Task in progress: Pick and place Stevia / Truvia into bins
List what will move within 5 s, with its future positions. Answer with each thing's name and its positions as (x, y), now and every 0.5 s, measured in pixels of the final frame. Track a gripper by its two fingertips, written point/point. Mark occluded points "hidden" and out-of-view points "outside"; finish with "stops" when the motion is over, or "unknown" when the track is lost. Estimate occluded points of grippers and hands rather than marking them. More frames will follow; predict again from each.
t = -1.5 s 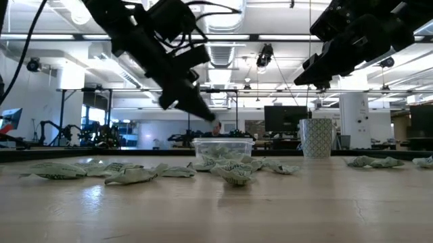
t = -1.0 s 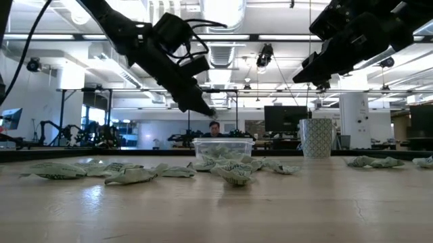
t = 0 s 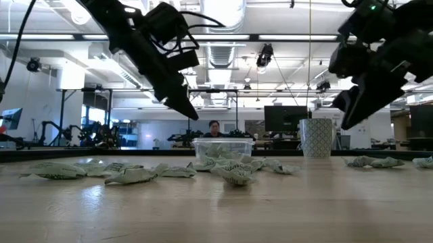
green and white sweetener packet: (361, 161) (360, 161) (359, 161) (357, 161) (351, 161) (350, 161) (349, 160) (348, 160) (336, 151) (261, 88) (246, 115)
robot's left gripper: (194, 114)/(195, 117) (195, 114)/(195, 117) (196, 113)/(196, 116) (196, 113)/(197, 116) (196, 113)/(197, 116) (195, 114)/(196, 117) (194, 115)/(194, 119) (194, 115)/(194, 119) (195, 108)/(195, 110) (184, 93)/(179, 93) (152, 103)/(143, 101)
robot's right gripper: (351, 127)/(346, 130) (358, 148)/(354, 150) (361, 157)/(356, 160) (356, 158)/(353, 160) (351, 158)/(350, 158) (346, 154)/(346, 154) (347, 151)/(344, 152) (353, 165)/(350, 165) (336, 152)/(336, 152) (260, 93)/(260, 93) (229, 129)/(229, 129)

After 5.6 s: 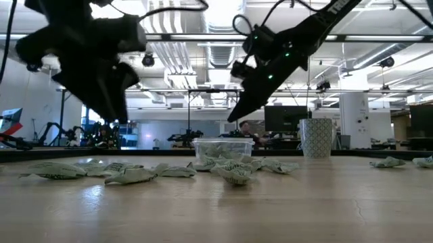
green and white sweetener packet: (93, 163) (96, 163) (98, 163) (127, 144) (177, 111) (211, 98) (224, 116) (226, 138) (225, 145) stops
robot's left gripper: (123, 122)/(112, 121) (99, 154)/(84, 158) (97, 168)/(85, 173) (126, 145)/(125, 146) (195, 97)/(196, 98) (204, 93)/(204, 93) (219, 116)/(220, 116) (214, 125)/(216, 130) (188, 90)/(187, 91) (164, 85)/(158, 84) (150, 97)/(143, 97)
robot's right gripper: (229, 121)/(230, 121) (271, 102)/(267, 104) (312, 82)/(305, 87) (320, 93)/(314, 96) (320, 93)/(314, 96) (319, 93)/(314, 96) (317, 90)/(312, 93) (325, 99)/(320, 102) (371, 140)/(365, 142) (394, 158)/(382, 158) (393, 169)/(386, 168)

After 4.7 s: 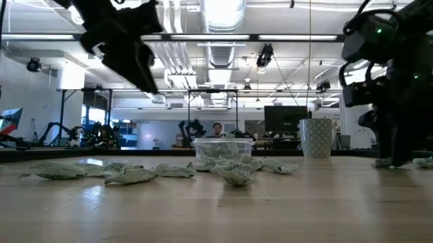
green and white sweetener packet: (390, 163) (377, 158) (283, 93) (241, 101) (229, 144) stops
green and white sweetener packet: (88, 169) (88, 169) (88, 169) (88, 169) (88, 169) (88, 169) (92, 160) (121, 145) (155, 127) (189, 109) (197, 106)
green and white sweetener packet: (425, 162) (425, 162) (425, 162) (425, 162) (425, 162) (425, 162) (425, 162) (425, 162) (425, 162) (425, 162) (403, 163)
robot's left gripper: (155, 92)/(149, 92) (148, 96)/(140, 96) (127, 107)/(116, 105) (111, 116)/(98, 113) (100, 112)/(81, 107) (90, 158)/(70, 162) (82, 165)/(76, 167) (141, 131)/(141, 131) (171, 118)/(171, 118) (184, 111)/(184, 111) (197, 102)/(197, 102)
robot's right gripper: (397, 166)/(387, 165) (374, 161)/(371, 161) (280, 94)/(280, 94) (237, 102)/(237, 102) (227, 128)/(229, 127) (238, 113)/(239, 113) (275, 94)/(274, 95) (338, 114)/(334, 117) (381, 135)/(385, 137) (422, 153)/(427, 153) (424, 169)/(428, 167)

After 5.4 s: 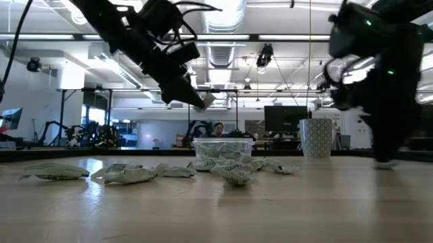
green and white sweetener packet: (204, 103) (208, 124) (212, 144) (214, 147) stops
green and white sweetener packet: (385, 164) (367, 165) (350, 166) (326, 147) (275, 109) (245, 99) (237, 119) (231, 140) (231, 145) stops
green and white sweetener packet: (118, 170) (118, 170) (118, 170) (118, 170) (118, 170) (118, 170) (118, 170) (118, 170) (128, 160) (151, 134) (176, 114)
robot's left gripper: (201, 104)/(201, 104) (202, 138)/(202, 138) (207, 135)/(207, 136) (202, 106)/(203, 109) (185, 93)/(184, 93) (163, 99)/(156, 95) (141, 90)/(127, 82) (125, 106)/(111, 99) (131, 145)/(115, 144) (125, 169)/(123, 169) (180, 103)/(180, 103)
robot's right gripper: (381, 165)/(383, 165) (346, 171)/(346, 171) (349, 169)/(348, 169) (331, 154)/(331, 154) (273, 106)/(273, 106) (242, 92)/(242, 92) (236, 122)/(236, 122) (233, 125)/(235, 124) (244, 102)/(244, 103) (264, 80)/(261, 82) (290, 104)/(286, 106)

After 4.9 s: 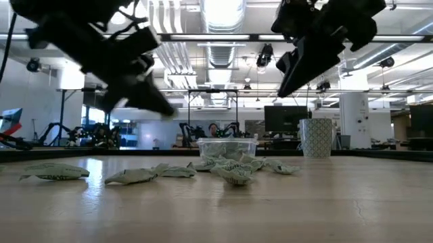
green and white sweetener packet: (170, 113) (199, 121) (217, 134) (219, 144) stops
green and white sweetener packet: (283, 168) (283, 168) (283, 168) (282, 163) (279, 150) (270, 141) (254, 140) (241, 140) (240, 146) stops
robot's left gripper: (171, 111)/(171, 111) (206, 106)/(206, 106) (215, 127)/(216, 128) (199, 112)/(202, 115) (171, 102)/(171, 102) (101, 124)/(90, 122) (62, 120)/(42, 112) (21, 122)/outside outside outside (156, 86)/(156, 87)
robot's right gripper: (287, 94)/(282, 97) (289, 131)/(285, 132) (284, 132)/(280, 132) (289, 148)/(279, 149) (283, 175)/(277, 174) (250, 120)/(249, 120) (236, 118)/(236, 117) (240, 132)/(242, 130) (241, 116)/(241, 115) (275, 97)/(271, 98) (310, 104)/(302, 108)

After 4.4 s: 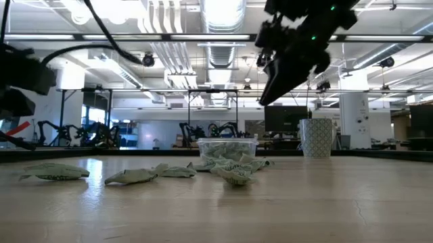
robot's left gripper: outside (138, 95)/(138, 95) (198, 92)/(199, 92) (210, 133)/(210, 133) (213, 130)/(214, 131) (194, 110)/(195, 111) (165, 86)/(160, 81) (114, 106)/(102, 98) (123, 105)/(110, 98) (123, 105)/(111, 97) (121, 109)/(109, 102)
robot's right gripper: (266, 104)/(263, 104) (308, 95)/(299, 99) (315, 130)/(306, 131) (306, 127)/(298, 128) (290, 127)/(285, 125) (256, 144)/(257, 143) (255, 166)/(255, 164) (244, 136)/(244, 136) (244, 121)/(244, 121) (242, 124)/(243, 124) (239, 124)/(242, 123)

